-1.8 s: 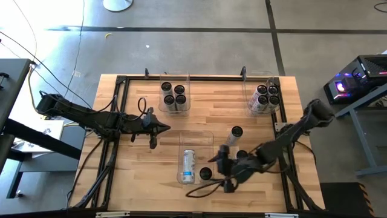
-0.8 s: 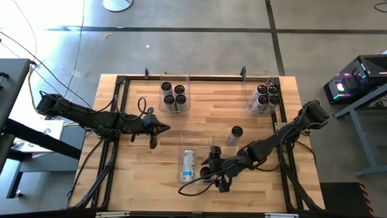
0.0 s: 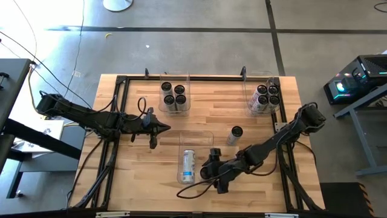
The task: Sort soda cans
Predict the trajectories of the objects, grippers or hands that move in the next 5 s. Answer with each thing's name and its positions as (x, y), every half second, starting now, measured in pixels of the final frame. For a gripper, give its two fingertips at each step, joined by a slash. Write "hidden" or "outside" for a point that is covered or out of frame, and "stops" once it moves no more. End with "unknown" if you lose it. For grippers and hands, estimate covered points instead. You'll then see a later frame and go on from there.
silver soda can with black top: (205, 174) (205, 156) (204, 143) (204, 142) (204, 141) (204, 141) (204, 141) (203, 140) stops
silver soda can with blue band: (189, 166) (189, 166) (189, 166) (189, 166) (189, 166) (189, 166) (188, 166) (187, 165) (185, 163) (183, 161) (183, 161)
clear plastic bin: (196, 158) (196, 158) (196, 158) (196, 158) (196, 158) (196, 158) (196, 158) (193, 157) (189, 156) stops
robot's right gripper: (204, 181)/(202, 166) (202, 159)/(202, 148) (200, 147)/(201, 136) (200, 146)/(202, 132) (200, 160)/(198, 145) (194, 164)/(186, 152) (197, 162)/(186, 155) (195, 161)/(184, 154) (193, 158)/(184, 152) (190, 158)/(182, 150) (191, 158)/(182, 150)

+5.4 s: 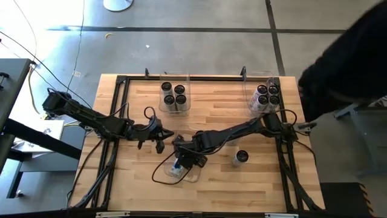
silver soda can with blue band: (182, 160) (182, 159) (182, 159) (181, 158) (181, 156) (186, 146) (193, 138) (195, 132) stops
robot's left gripper: (174, 133)/(174, 133) (174, 134)/(174, 134) (174, 134)/(174, 134) (174, 134)/(174, 134) (174, 134)/(174, 134) (171, 132)/(171, 132) (171, 137)/(168, 145) (179, 137)/(178, 152) (182, 132)/(186, 144) (183, 128)/(187, 140) (183, 130)/(187, 140)
robot's right gripper: (188, 157)/(178, 149) (186, 163)/(176, 155) (189, 160)/(180, 153) (187, 159)/(181, 153) (186, 157)/(180, 151) (190, 150)/(185, 143) (201, 138)/(199, 131) (201, 136)/(199, 129) (199, 132)/(198, 124) (199, 133)/(198, 125) (199, 136)/(197, 127)

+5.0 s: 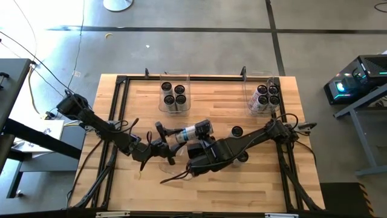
silver soda can with blue band: (193, 132) (192, 132) (191, 133) (189, 130) (181, 125) (173, 128) (168, 134) stops
robot's left gripper: (183, 130)/(187, 140) (180, 130)/(184, 140) (180, 131)/(184, 141) (179, 130)/(183, 140) (170, 125)/(176, 134) (160, 129)/(161, 141) (157, 130)/(157, 143) stops
robot's right gripper: (199, 136)/(197, 127) (198, 136)/(196, 126) (197, 139)/(195, 129) (195, 138)/(193, 126) (207, 133)/(209, 119) (216, 144)/(221, 131) (184, 152)/(184, 137) (181, 150)/(179, 133) (180, 145)/(180, 127) (177, 146)/(177, 129) (175, 143)/(175, 130)

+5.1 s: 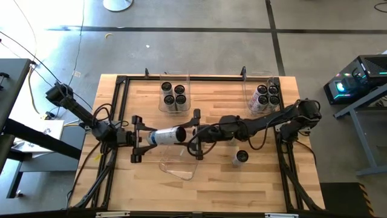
silver soda can with blue band: (166, 136) (174, 129) (179, 125) (182, 128) (183, 131) (184, 133) stops
robot's right gripper: (175, 143)/(174, 130) (177, 130)/(179, 119) (178, 130)/(181, 120) (182, 131)/(184, 122) (183, 132)/(185, 124) (184, 136)/(187, 126) (185, 137)/(188, 126) (184, 136)/(188, 124) (187, 131)/(191, 119) (216, 136)/(224, 124) (235, 134)/(246, 126)

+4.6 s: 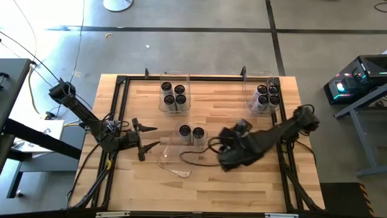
silver soda can with black top: hidden (235, 136) (235, 136) (234, 135) (232, 134) (227, 136) (204, 147) (195, 147) (185, 147) (179, 146) (179, 145)
robot's right gripper: (220, 140)/(228, 128) (236, 134)/(246, 127) (231, 133)/(241, 126) (230, 135)/(240, 127) (231, 136)/(238, 129) (224, 136)/(231, 128) (208, 154)/(212, 142) (190, 161)/(190, 149) (182, 154)/(183, 142) (178, 152)/(179, 141) (177, 146)/(180, 133)

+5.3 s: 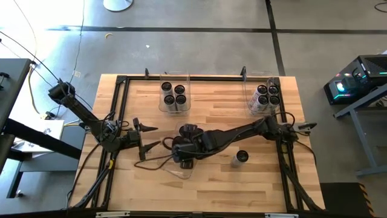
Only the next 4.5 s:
silver soda can with black top: (240, 159) hidden (240, 159) (240, 159) (240, 159) (233, 157) (215, 153) (197, 150) (192, 150) (192, 150)
robot's right gripper: (179, 151)/(181, 137) (208, 164)/(209, 149) (232, 158)/(238, 145) (237, 156)/(244, 146) (237, 158)/(243, 148) (235, 163)/(241, 152) (225, 168)/(229, 159) (194, 161)/(196, 149) (190, 153)/(192, 142) (192, 155)/(192, 145)

